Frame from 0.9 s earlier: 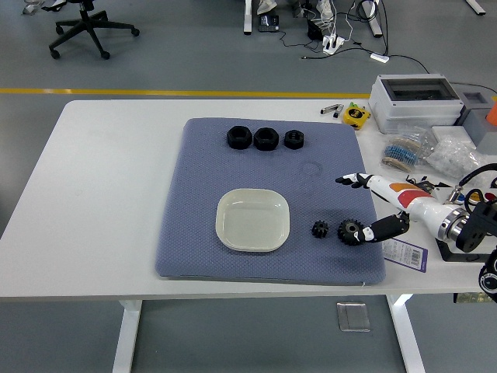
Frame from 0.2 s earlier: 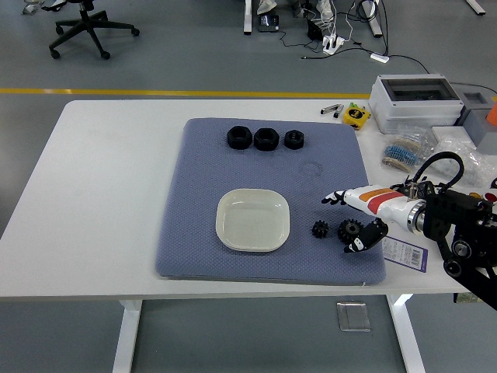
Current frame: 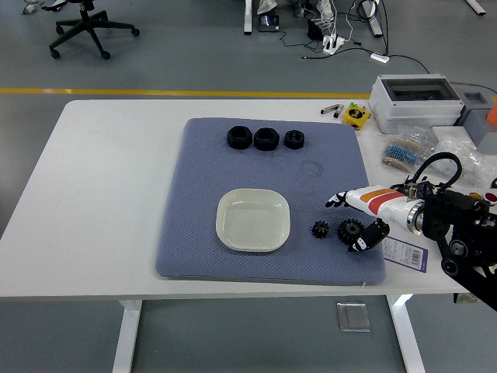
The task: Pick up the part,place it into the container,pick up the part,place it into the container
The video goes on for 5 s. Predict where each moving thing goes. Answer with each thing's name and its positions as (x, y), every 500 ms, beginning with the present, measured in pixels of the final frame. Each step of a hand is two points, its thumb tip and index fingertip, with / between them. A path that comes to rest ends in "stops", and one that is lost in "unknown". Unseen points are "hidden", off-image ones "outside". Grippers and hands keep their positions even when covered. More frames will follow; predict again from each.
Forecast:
large black gear: (350, 232) (350, 230) (354, 227) (336, 211) (285, 205) (259, 207) (252, 223) stops
white and black robot hand: (349, 249)/(326, 205) (349, 246)/(335, 216) (355, 242)/(341, 218) (338, 227)/(323, 203) (289, 222)/(271, 199) (265, 223)/(243, 194) (267, 239)/(237, 183) (300, 235)/(279, 191) (327, 237)/(313, 209) (328, 234)/(315, 218) (329, 231)/(315, 222)

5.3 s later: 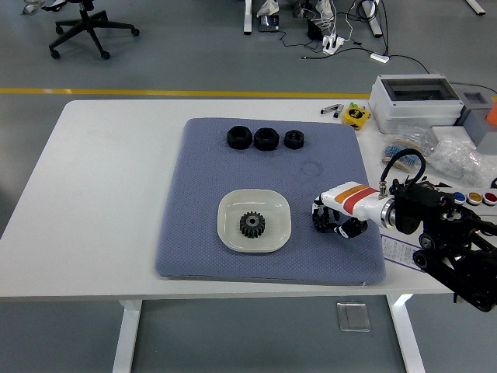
small black gear: (322, 224) (296, 206) (265, 218) (262, 237) stops
white and black robot hand: (330, 227)/(315, 220) (304, 210)/(289, 202) (274, 219)/(260, 209) (272, 230)/(245, 185) (273, 188)/(264, 135) (296, 129)/(300, 87) (393, 77)/(360, 76) (419, 112)/(387, 111) (435, 128)/(405, 127) (439, 140)/(411, 139) (420, 149)/(399, 148)

